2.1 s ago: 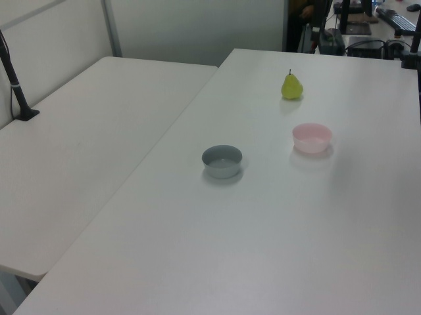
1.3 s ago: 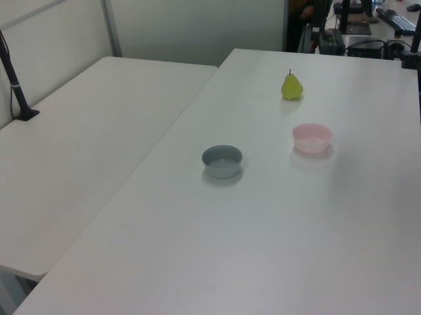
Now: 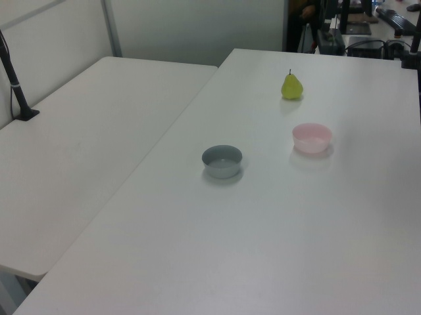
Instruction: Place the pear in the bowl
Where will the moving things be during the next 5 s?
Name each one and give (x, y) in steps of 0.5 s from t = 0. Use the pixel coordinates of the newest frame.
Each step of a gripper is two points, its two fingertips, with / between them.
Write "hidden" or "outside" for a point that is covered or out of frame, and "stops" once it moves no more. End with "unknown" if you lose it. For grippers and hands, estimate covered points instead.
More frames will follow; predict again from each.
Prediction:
green pear: (292, 88) (292, 88) (292, 88) (292, 88) (292, 88) (292, 88) (291, 87) (291, 85) (294, 72) (303, 49) (312, 41)
gripper: (323, 20)/(325, 31) (320, 23)/(320, 36) (310, 41)/(308, 55) (304, 64)/(297, 77) (298, 72)/(291, 85) (294, 77)/(287, 90) (290, 79)/(285, 88) (289, 78)/(285, 86) (293, 66)/(288, 74) (301, 42)/(297, 49) (309, 34)/(307, 41)

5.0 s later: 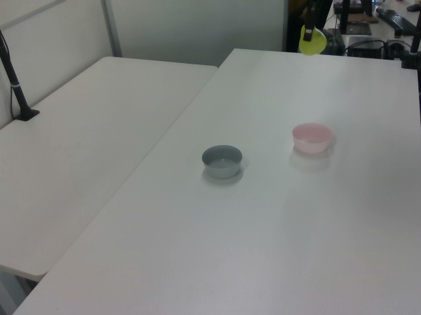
green pear: (312, 41) (312, 44) (313, 60) (308, 93) (306, 113) (309, 122) (310, 125) (312, 130) (315, 131) stops
gripper: (309, 34)/(307, 41) (308, 36)/(307, 43) (309, 52)/(309, 58) (303, 86)/(303, 94) (301, 104)/(301, 113) (303, 115)/(304, 123) (305, 118)/(305, 126) (305, 120)/(305, 130) (305, 115)/(306, 127) (305, 94)/(304, 108) (315, 57)/(310, 69)

